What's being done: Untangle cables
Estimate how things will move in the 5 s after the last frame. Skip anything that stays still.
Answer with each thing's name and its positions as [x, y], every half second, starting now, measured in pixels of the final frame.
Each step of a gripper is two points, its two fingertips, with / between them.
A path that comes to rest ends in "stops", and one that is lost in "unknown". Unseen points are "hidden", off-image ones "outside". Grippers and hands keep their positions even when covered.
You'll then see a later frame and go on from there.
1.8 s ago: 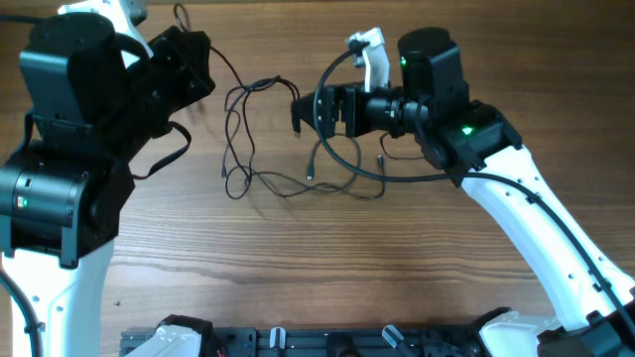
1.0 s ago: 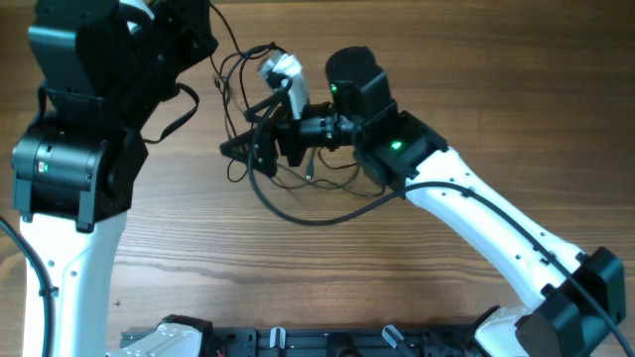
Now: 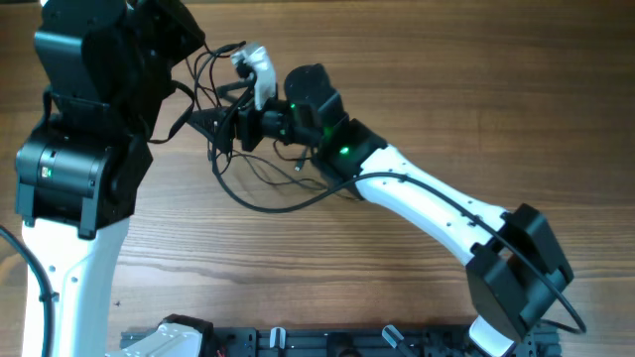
black cable: [216, 91] [124, 183] [64, 243] [139, 181] [213, 119] [239, 92] [359, 65] [564, 91] [602, 112] [595, 127] [580, 140]
black USB cable: [296, 159] [357, 145] [399, 138] [361, 156] [323, 175] [316, 177] [327, 172] stops
thin black cable: [243, 134] [337, 123] [400, 121] [343, 156] [285, 191] [278, 194] [295, 181] [300, 178] stops
robot's left gripper: outside [55, 12]/[55, 12] outside [51, 20]/[51, 20] [181, 30]/[181, 30] [201, 29]/[201, 29] [203, 49]/[215, 38] [257, 62]/[316, 77] [250, 88]/[309, 100] [253, 94]/[310, 104] [253, 94]/[310, 104]
robot's right gripper: [189, 116]/[216, 93] [278, 109]/[278, 109] [461, 61]/[462, 61] [298, 110]/[321, 105] [237, 140]/[268, 88] [230, 147]/[256, 85] outside outside outside [618, 122]/[574, 148] outside/[616, 79]

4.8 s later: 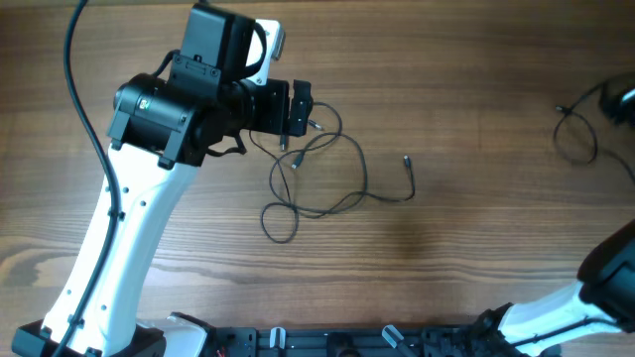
black cable: [590, 137] [563, 145] [536, 152] [534, 149] [502, 142] [503, 138] [512, 135] [546, 146] [597, 166] [610, 167] [606, 157]
robot's left gripper: [253, 94]/[310, 103] [252, 98]/[309, 108] [252, 103]/[309, 113] [251, 109]/[307, 118] [251, 108]/[308, 118] [252, 105]/[309, 114] [253, 115]/[308, 125] [254, 113]/[309, 123] [255, 108]/[310, 118] [256, 100]/[311, 110] [252, 107]/[308, 117]
robot's right gripper: outside/[614, 78] [566, 146]/[536, 181] [527, 168]/[515, 194] [528, 93]/[534, 140] [591, 171]/[609, 215] [477, 113]/[496, 130] [439, 142]/[439, 143] [486, 119]/[486, 119] [586, 153]/[586, 153] [618, 241]/[618, 241] outside

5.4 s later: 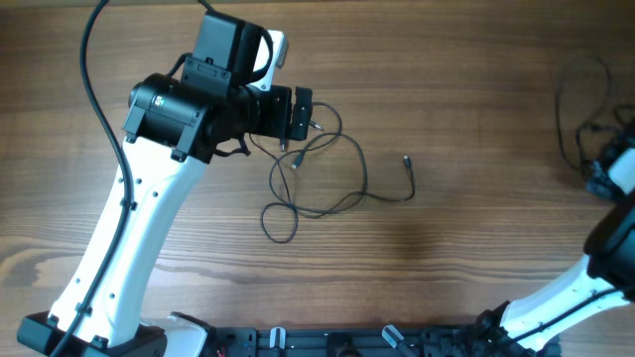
black cable: [591, 119] [576, 82] [577, 83] [577, 83] [577, 83] [577, 83] [577, 83] [551, 71] [497, 47] [485, 43] [486, 44]
robot's left gripper: [254, 101]/[310, 111] [254, 102]/[310, 107] [253, 106]/[309, 111] [253, 108]/[309, 113] [254, 105]/[309, 110] [253, 108]/[309, 112] [255, 104]/[310, 108] [257, 99]/[313, 103] [261, 103]/[315, 107] [263, 107]/[317, 110] [261, 112]/[315, 116]
robot's right gripper: [613, 176]/[613, 176] [593, 101]/[593, 102] outside outside outside outside outside outside [561, 17]/[562, 18] [507, 51]/[534, 83] [368, 46]/[369, 46]

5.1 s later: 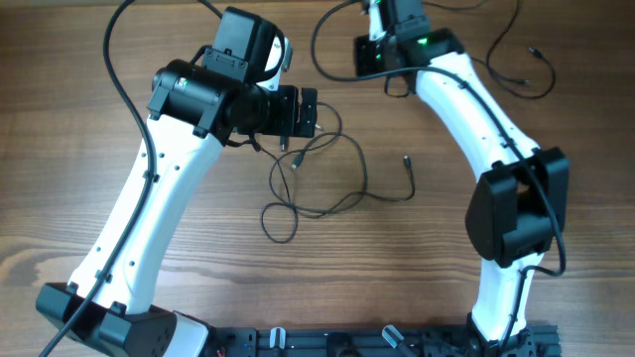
black cable: [486, 44] [486, 44] [486, 44] [599, 60] [622, 71] stops
black USB cable: [329, 171] [329, 171] [329, 171] [329, 171] [329, 171] [329, 171] [336, 161] [357, 131] [378, 101] [431, 121] [438, 123]
thin black cable: [300, 178] [300, 178] [300, 178] [300, 178] [300, 178] [300, 178] [304, 166] [318, 129] [331, 92] [382, 114] [382, 114]
robot's left gripper: [261, 113]/[315, 117] [259, 111]/[313, 116] [257, 112]/[311, 116] [259, 106]/[313, 111] [264, 103]/[318, 107] [121, 67]/[169, 39] [124, 79]/[171, 52] [168, 76]/[210, 56] [299, 97]/[330, 123] [329, 82]/[367, 59] [396, 120]/[421, 71]
robot's right gripper: [364, 53]/[364, 53] outside [405, 32]/[405, 32] [575, 50]/[576, 50] [556, 22]/[582, 36] [293, 104]/[337, 109] [276, 139]/[302, 171] [302, 50]/[302, 50] outside outside outside

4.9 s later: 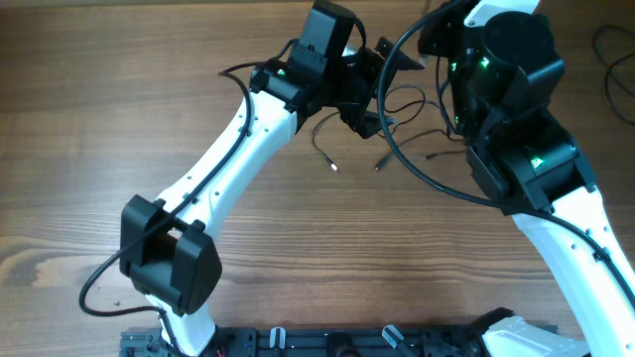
black USB cable: [437, 123] [444, 121] hidden hidden hidden [630, 196] stops
thin black cable: [382, 114] [379, 117] [218, 134] [230, 145] [239, 140] [249, 134] [249, 134] [249, 134] [249, 134] [249, 134] [268, 115]
robot's left gripper: [395, 119]/[422, 69] [409, 104]/[409, 104] [185, 96]/[185, 96] [219, 86]/[220, 86] [219, 80]/[222, 79] [229, 84]/[233, 82] [232, 85]/[236, 83] [232, 85]/[238, 82] [225, 78]/[235, 73] [148, 94]/[196, 68] [149, 103]/[198, 77]
robot's right gripper: outside outside outside outside outside outside outside outside/[594, 205] [315, 79]/[353, 60] [247, 104]/[282, 119] [235, 145]/[255, 164]

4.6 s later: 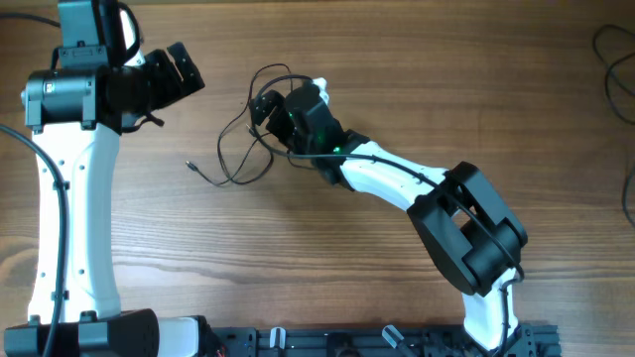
thin black cable: [249, 134] [273, 110] [296, 87] hidden hidden [609, 52] [603, 75] [609, 88] stops
robot's left gripper: [148, 99]/[197, 73] [149, 104]/[198, 78] [145, 108]/[194, 81] [145, 106]/[194, 80] [146, 106]/[195, 80] [150, 118]/[199, 92] [152, 123]/[201, 97] [161, 110]/[208, 83] [160, 102]/[207, 77] [159, 109]/[209, 90] [160, 126]/[211, 107]
robot's right gripper: [253, 103]/[281, 129] [244, 150]/[246, 152] [318, 42]/[318, 42] outside outside outside outside [606, 14]/outside outside [619, 71]/outside [528, 159]/[585, 153]

